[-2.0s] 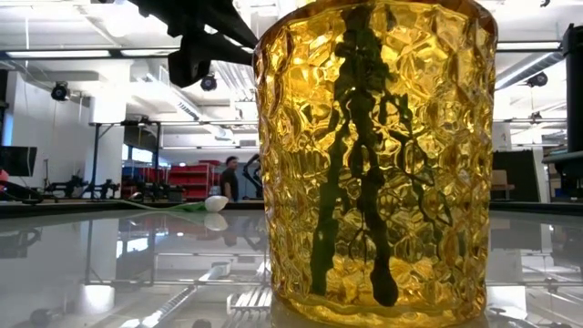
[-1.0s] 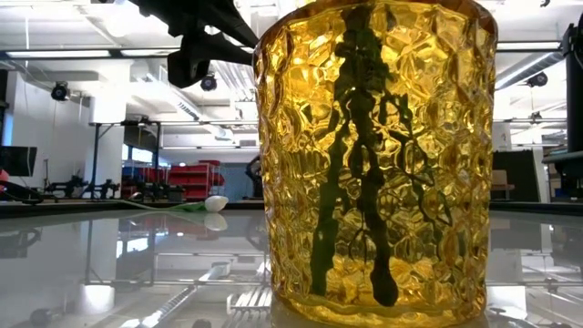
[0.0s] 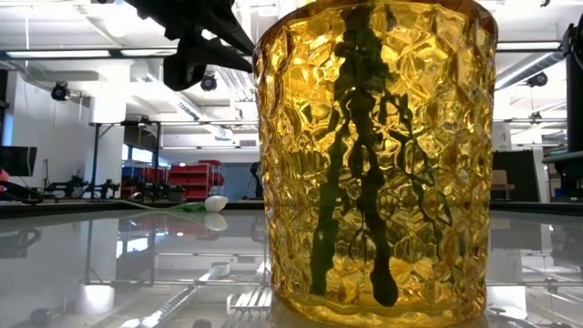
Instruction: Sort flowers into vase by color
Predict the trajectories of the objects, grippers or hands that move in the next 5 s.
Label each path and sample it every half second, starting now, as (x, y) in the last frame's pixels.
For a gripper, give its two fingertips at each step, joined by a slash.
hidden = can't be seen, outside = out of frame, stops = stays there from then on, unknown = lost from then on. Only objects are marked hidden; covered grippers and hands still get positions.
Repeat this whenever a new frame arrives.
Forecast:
white tulip with green stem: (182, 205) (182, 205) (182, 205) (182, 205) (182, 205) (182, 205) (189, 205) (195, 205) (206, 194) (236, 137) hidden
robot's left gripper: (251, 66)/(255, 55) (251, 67)/(255, 57) (254, 64)/(258, 54) (236, 97)/(243, 90) (173, 136)/(176, 139) (185, 191)/(180, 192) (194, 205)/(189, 205) (197, 206)/(192, 207) (201, 209)/(195, 209) (220, 164)/(220, 164) (261, 3)/(261, 3)

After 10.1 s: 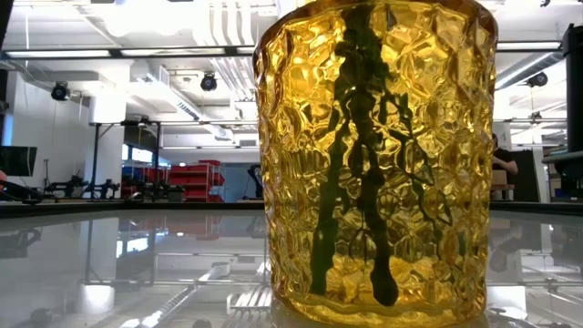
robot's left gripper: outside outside outside outside outside outside outside outside outside outside (252, 14)/outside

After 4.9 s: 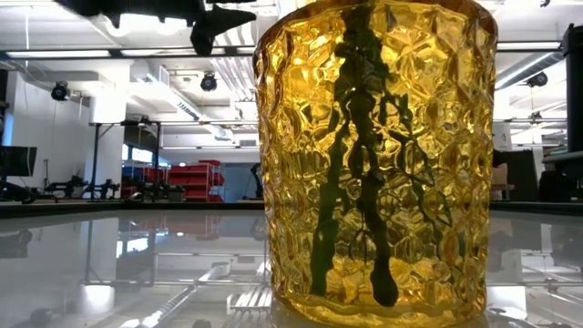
robot's left gripper: (254, 15)/outside (240, 59)/(243, 49) (231, 53)/(230, 43) (207, 66)/(204, 57) (193, 79)/(190, 71) (181, 80)/(179, 74) (164, 91)/(161, 86) (157, 99)/(153, 95) (159, 108)/(155, 104) (160, 112)/(156, 108) (160, 115)/(156, 112)
robot's right gripper: outside outside outside (484, 40)/(481, 44) (483, 64)/(480, 66) (480, 84)/(477, 87) (465, 101)/(463, 103) stops

